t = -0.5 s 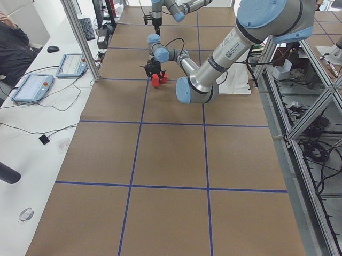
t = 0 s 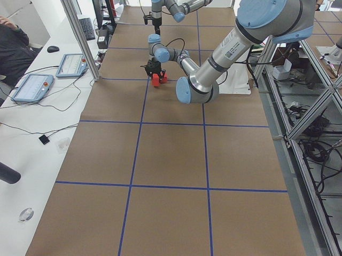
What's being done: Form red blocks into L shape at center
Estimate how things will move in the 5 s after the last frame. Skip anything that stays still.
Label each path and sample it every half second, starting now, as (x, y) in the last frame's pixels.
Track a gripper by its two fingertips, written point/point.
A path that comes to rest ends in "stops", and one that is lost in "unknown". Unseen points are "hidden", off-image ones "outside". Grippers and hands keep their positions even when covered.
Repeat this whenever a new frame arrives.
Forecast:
robot's left gripper: (160, 82)/(153, 81) (159, 82)/(153, 81) (159, 82)/(153, 81) (160, 82)/(152, 81) (160, 82)/(152, 80) (159, 81)/(148, 80) (153, 82)/(142, 79) (152, 103)/(145, 95) (147, 126)/(147, 114) (140, 165)/(146, 150) (139, 185)/(147, 167)
robot's right gripper: (158, 41)/(157, 36) (158, 41)/(157, 36) (158, 41)/(157, 36) (158, 41)/(157, 36) (158, 42)/(157, 36) (158, 42)/(156, 36) (156, 40)/(154, 34) (152, 34)/(152, 28) (153, 23)/(152, 17) (158, 10)/(158, 5) (162, 4)/(162, 0)

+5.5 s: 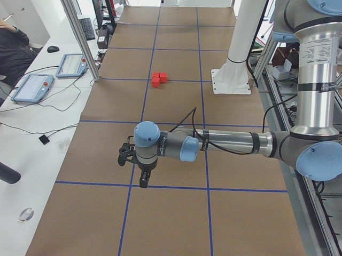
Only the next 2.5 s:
robot's right gripper: (163, 3)/outside (164, 3)/outside (165, 5)/(166, 1) (167, 6)/(168, 3) (170, 7)/(171, 3) (171, 7)/(172, 3)

